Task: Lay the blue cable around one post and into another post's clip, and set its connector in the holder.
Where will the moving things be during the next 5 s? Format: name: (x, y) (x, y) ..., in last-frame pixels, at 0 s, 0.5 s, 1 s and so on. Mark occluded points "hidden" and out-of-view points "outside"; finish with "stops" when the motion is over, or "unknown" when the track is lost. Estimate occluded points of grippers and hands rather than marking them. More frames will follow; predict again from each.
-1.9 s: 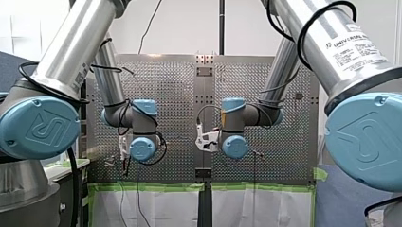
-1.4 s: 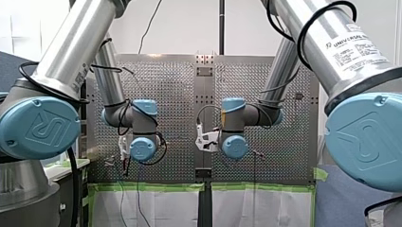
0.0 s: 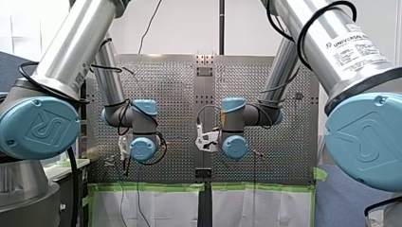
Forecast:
blue cable: (142, 176) (142, 176) (142, 176) (142, 176) (142, 176) (139, 177) (137, 178) (137, 176) (139, 168) (138, 161) (134, 154)
robot's left gripper: (158, 138) (158, 138) (158, 138) (158, 138) (158, 138) (157, 143) (157, 149) (158, 145) (157, 130) (154, 115) (146, 104)
robot's right gripper: (218, 135) (218, 135) (218, 135) (218, 135) (218, 135) (212, 138) (198, 142) (199, 137) (198, 111) (195, 92) (191, 86)

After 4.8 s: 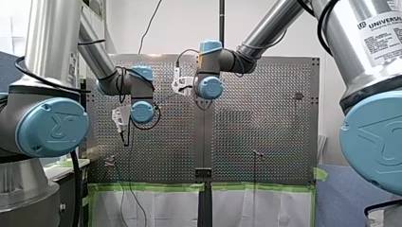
blue cable: (135, 157) (133, 149) (131, 142) (128, 137) (124, 132) (119, 129) (116, 126) (112, 123) stops
robot's left gripper: (147, 110) (144, 92) (140, 81) (133, 75) (128, 65) (120, 67) (115, 61) (110, 57) (110, 54) (109, 62) (109, 67)
robot's right gripper: (192, 87) (189, 81) (187, 70) (185, 64) (181, 55) (177, 53) (174, 51) (169, 53) (169, 48) (167, 57) (171, 59)

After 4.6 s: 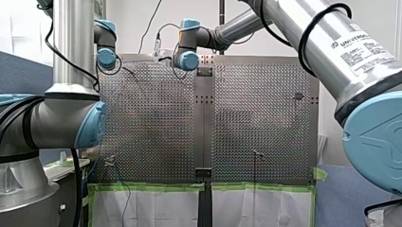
blue cable: (111, 124) (112, 125) (114, 126) (117, 130) (120, 133) (122, 135) (126, 136) (129, 134) (132, 130) (137, 125) (143, 120)
robot's left gripper: (109, 65) (110, 67) (112, 71) (115, 78) (120, 81) (123, 82) (124, 86) (123, 86) (125, 91) stops
robot's right gripper: (168, 58) (172, 59) (176, 58) (180, 66) (186, 74) (190, 83) (196, 94) (208, 103) (224, 111) (241, 117) (258, 124)

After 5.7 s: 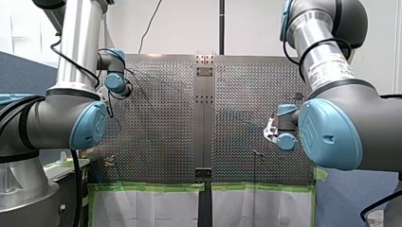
blue cable: (151, 114) (158, 116) (166, 118) (168, 123) (168, 125) (167, 124) (167, 124) (166, 123) (165, 122) stops
robot's left gripper: (127, 92) (128, 92) (128, 92) (129, 92) (130, 92) (129, 92) (125, 99) (124, 105) (123, 109) (118, 113) (124, 109)
robot's right gripper: (287, 135) (308, 159) (314, 184) (316, 200) (308, 192) (302, 168) (302, 166) (301, 167) (298, 168) (295, 167) (294, 167)

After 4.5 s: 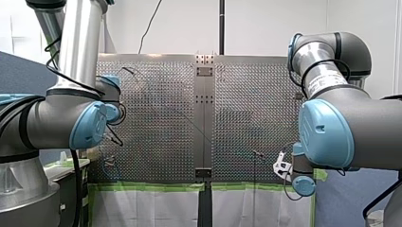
blue cable: (165, 120) (165, 119) (165, 120) (165, 121) (165, 123) (165, 126) stops
robot's left gripper: (118, 113) (124, 109) (131, 115) (128, 120) (126, 133) (136, 138) (140, 142) (152, 145) (156, 129) (155, 106) (153, 82)
robot's right gripper: (295, 167) (294, 167) (293, 168) (291, 167) (291, 169) (292, 172) (291, 172) (289, 172) (288, 171) stops

